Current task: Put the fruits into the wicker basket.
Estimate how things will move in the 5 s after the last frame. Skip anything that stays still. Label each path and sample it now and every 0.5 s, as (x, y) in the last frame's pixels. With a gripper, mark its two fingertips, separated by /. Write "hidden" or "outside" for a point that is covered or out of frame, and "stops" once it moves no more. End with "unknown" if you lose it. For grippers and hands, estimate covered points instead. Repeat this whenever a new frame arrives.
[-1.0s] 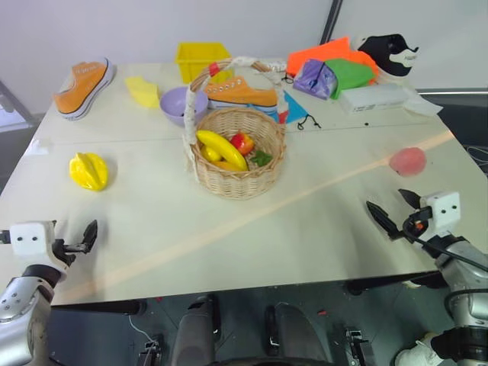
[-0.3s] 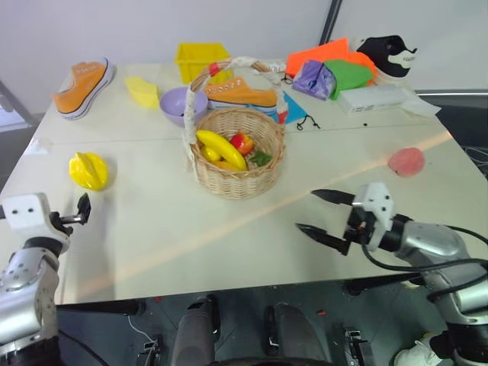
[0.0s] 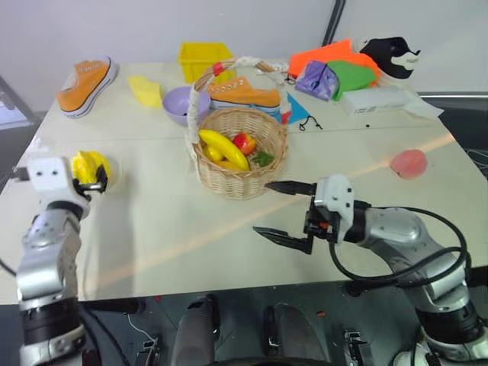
yellow starfruit: (88, 171) (88, 171) (87, 169) (84, 170) (85, 169) (84, 168) (82, 167) (80, 166) (115, 149) (237, 137) (260, 157)
left gripper: (102, 164)/(62, 168) (104, 157)/(64, 162) (88, 162)/(74, 162) (93, 138)/(69, 138) (96, 158)/(55, 161) (96, 164)/(62, 165) (87, 166)/(64, 166) (77, 167)/(66, 167) (102, 155)/(95, 151) (226, 137)/(218, 131) (245, 136)/(227, 114)
right gripper: (252, 227)/(264, 185) (251, 223)/(264, 181) (251, 217)/(265, 175) (261, 202)/(277, 163) (260, 200)/(277, 161) (258, 201)/(275, 162) (256, 202)/(273, 162) (255, 202)/(272, 162) (270, 196)/(287, 157) (285, 183)/(304, 146) (306, 187)/(328, 158)

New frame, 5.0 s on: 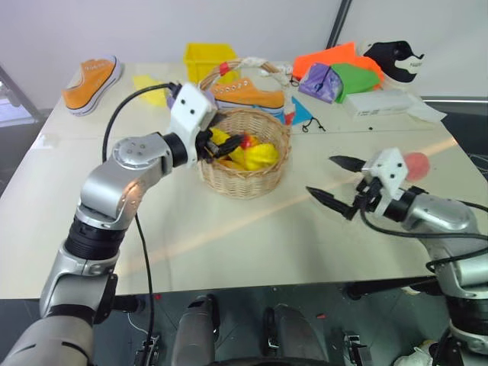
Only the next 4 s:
yellow starfruit: (260, 157) (262, 157) (262, 157) (262, 157) (262, 157) (271, 154) (292, 148) (314, 141) (364, 144)
pink peach: (407, 162) (407, 162) (409, 165) (392, 152) (279, 137) (248, 145) (271, 139) (294, 133) (345, 135)
wicker basket: (237, 142) (237, 142) (237, 142) (237, 142) (237, 142) (247, 138) (272, 130) (297, 122) (349, 124)
left gripper: (245, 136)/(227, 114) (278, 188)/(265, 160) (285, 196)/(271, 168) (266, 201)/(252, 177) (217, 189)/(200, 168) (200, 182)/(182, 163) (205, 179)/(188, 159) (211, 176)/(193, 156) (215, 172)/(197, 153)
right gripper: (306, 187)/(328, 158) (383, 162)/(416, 155) (393, 164)/(420, 153) (380, 156)/(405, 150) (269, 146)/(295, 131) (241, 140)/(265, 116) (288, 122)/(305, 108) (336, 105)/(345, 100) (400, 107)/(406, 104)

